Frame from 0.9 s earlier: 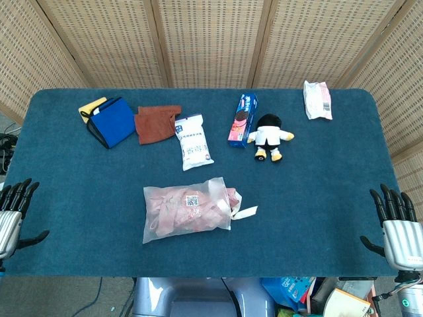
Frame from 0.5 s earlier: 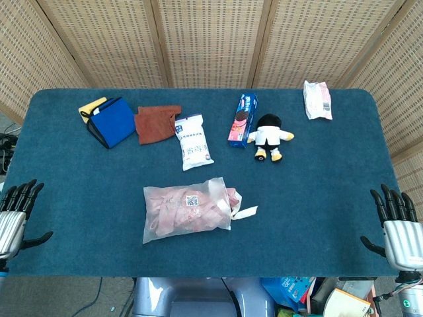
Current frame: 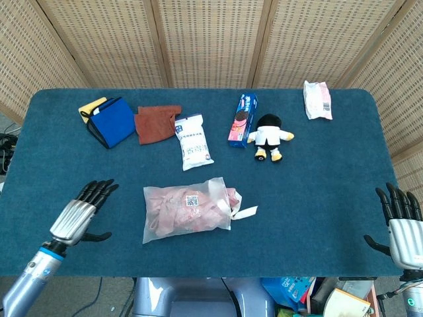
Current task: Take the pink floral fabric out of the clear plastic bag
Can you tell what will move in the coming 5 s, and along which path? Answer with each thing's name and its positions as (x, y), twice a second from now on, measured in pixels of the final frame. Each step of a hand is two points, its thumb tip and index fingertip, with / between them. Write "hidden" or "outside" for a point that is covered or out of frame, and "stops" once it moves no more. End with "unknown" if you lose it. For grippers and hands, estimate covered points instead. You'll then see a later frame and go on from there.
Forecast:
clear plastic bag: (187, 209) (187, 209) (187, 210) (184, 209) (194, 196) (201, 193) (218, 193) (226, 191) (231, 189) (233, 189) (234, 191)
pink floral fabric: (192, 210) (192, 210) (193, 210) (190, 206) (202, 191) (210, 190) (227, 192) (234, 190) (239, 188) (239, 189) (239, 192)
left robot hand: (111, 234)/(118, 186) (161, 231)/(174, 187) (173, 230)/(184, 188) (172, 223)/(176, 197) (178, 211)/(180, 182) (180, 211)/(189, 180) (196, 210)/(207, 182) (203, 207)/(215, 179) (209, 205)/(220, 177) stops
right robot hand: (365, 236)/(377, 188) (369, 234)/(383, 188) (369, 234)/(383, 187) (368, 234)/(379, 188) (356, 231)/(369, 182) (342, 213)/(346, 166) (307, 203)/(302, 157) (288, 200)/(284, 155) (274, 201)/(269, 156) (273, 206)/(261, 160) (273, 202)/(260, 167)

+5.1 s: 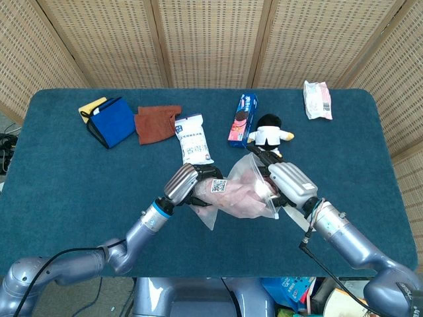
clear plastic bag: (235, 192) (230, 197) (217, 205) (227, 216) (230, 219) (232, 220) (233, 221) (230, 219) (198, 205) (123, 183) (99, 179)
pink floral fabric: (239, 193) (234, 198) (223, 207) (229, 217) (233, 221) (235, 221) (236, 221) (238, 219) (246, 206) (262, 198) (267, 200)
left robot hand: (212, 205)/(223, 178) (206, 207)/(218, 181) (192, 215)/(204, 190) (177, 215)/(190, 181) (172, 206)/(184, 192) (186, 207)/(194, 198) (190, 207)/(196, 200) (186, 205)/(189, 199) (155, 191)/(156, 186) (77, 173)/(78, 164) (46, 182)/(46, 154)
right robot hand: (272, 201)/(260, 169) (268, 206)/(257, 175) (255, 216)/(246, 186) (267, 220)/(258, 193) (271, 223)/(262, 197) (273, 223)/(265, 197) (274, 222)/(266, 196) (275, 221)/(268, 195) (281, 212)/(275, 185) (299, 201)/(296, 173) (309, 205)/(308, 167)

